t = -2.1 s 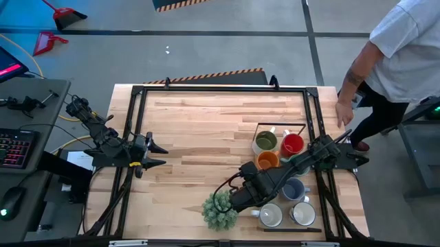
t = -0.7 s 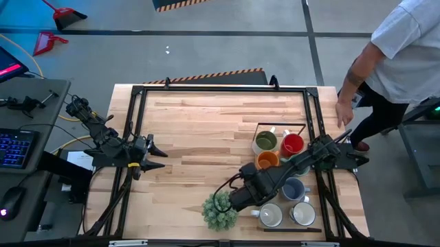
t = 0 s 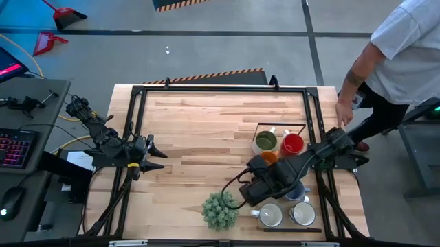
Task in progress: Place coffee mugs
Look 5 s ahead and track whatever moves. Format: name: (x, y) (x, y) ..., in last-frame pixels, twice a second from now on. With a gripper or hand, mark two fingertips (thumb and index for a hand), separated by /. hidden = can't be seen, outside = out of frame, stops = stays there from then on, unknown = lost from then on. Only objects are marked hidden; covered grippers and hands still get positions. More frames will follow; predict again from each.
robot's right gripper: (257, 181)/(257, 181) (253, 186)/(253, 186) (250, 185)/(250, 185) (257, 184)/(257, 184) (249, 181)/(249, 181) (277, 168)/(277, 168) (281, 170)/(281, 170) (282, 171)/(282, 171) (283, 172)/(283, 172) (283, 172)/(283, 172) (281, 168)/(281, 168)

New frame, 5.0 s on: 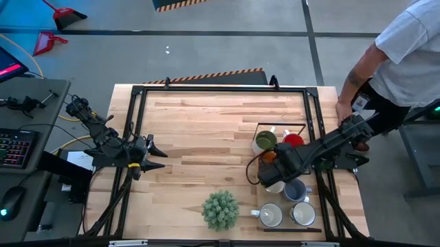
robot's right gripper: (281, 169)/(281, 169) (278, 171)/(278, 171) (281, 168)/(281, 168) (255, 167)/(255, 167) (245, 208)/(245, 208) (256, 220)/(256, 220) (258, 223)/(258, 223) (261, 226)/(261, 226) (260, 225)/(260, 225) (256, 226)/(256, 226) (256, 227)/(256, 227)

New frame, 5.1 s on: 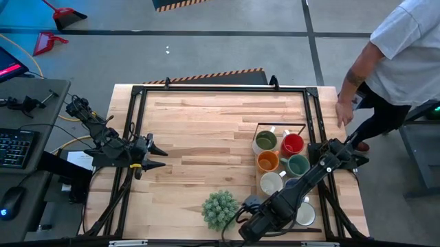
hand on the right: (337, 116)/(340, 128) (337, 116)/(340, 128) (337, 116)/(340, 128) (337, 116)/(340, 128) (337, 116)/(340, 128) (337, 116)/(340, 128) (337, 116)/(340, 128) (337, 116)/(340, 128) (337, 116)/(340, 128) (337, 116)/(340, 128) (345, 105)/(347, 114)
robot's right gripper: (257, 227)/(257, 227) (261, 223)/(261, 223) (243, 229)/(243, 229) (264, 207)/(264, 207) (278, 212)/(278, 212) (310, 204)/(310, 204) (331, 208)/(331, 208) (322, 216)/(322, 216) (315, 217)/(315, 217) (320, 212)/(320, 212) (312, 208)/(312, 208)

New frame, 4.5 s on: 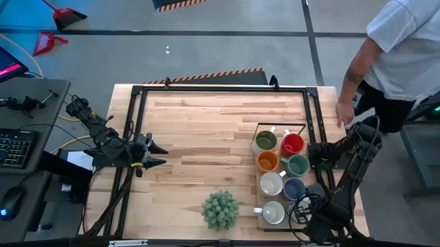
hand on the right: (337, 116)/(340, 128) (345, 105)/(347, 114) (353, 94)/(354, 101) (358, 84)/(359, 89) (352, 89)/(354, 95) (336, 108)/(337, 115) (331, 110)/(331, 118) (329, 110)/(330, 118) (329, 110)/(330, 118) (373, 101)/(379, 109) (365, 102)/(371, 110)
robot's left gripper: (168, 154)/(166, 162) (168, 154)/(166, 162) (168, 154)/(166, 162) (168, 154)/(166, 162) (168, 154)/(166, 162) (168, 154)/(166, 162) (168, 153)/(167, 161) (168, 152)/(167, 160) (168, 152)/(167, 160) (168, 151)/(167, 159) (168, 143)/(166, 151)
robot's right gripper: (320, 212)/(320, 212) (312, 208)/(312, 208) (310, 210)/(310, 210) (319, 198)/(319, 198) (314, 186)/(314, 186) (320, 176)/(320, 176) (315, 162)/(315, 162) (309, 160)/(309, 160) (307, 160)/(307, 160) (288, 138)/(288, 138) (240, 143)/(240, 143)

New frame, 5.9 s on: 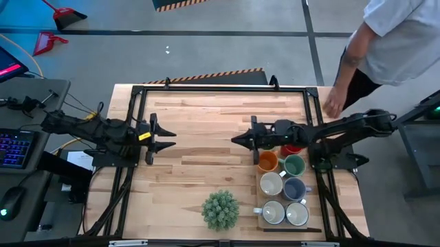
robot's right gripper: (230, 140)/(230, 140) (245, 145)/(245, 145) (251, 145)/(251, 145) (251, 145)/(251, 145) (259, 153)/(259, 153) (272, 152)/(272, 152) (276, 153)/(276, 153) stops

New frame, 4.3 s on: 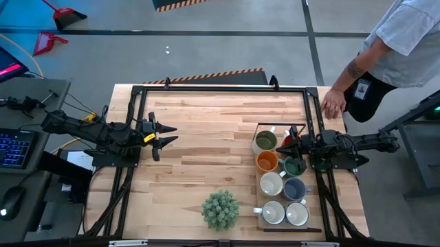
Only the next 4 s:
robot's left gripper: (177, 130)/(178, 136) (177, 130)/(178, 136) (169, 138)/(168, 144) (173, 141)/(172, 147) stops

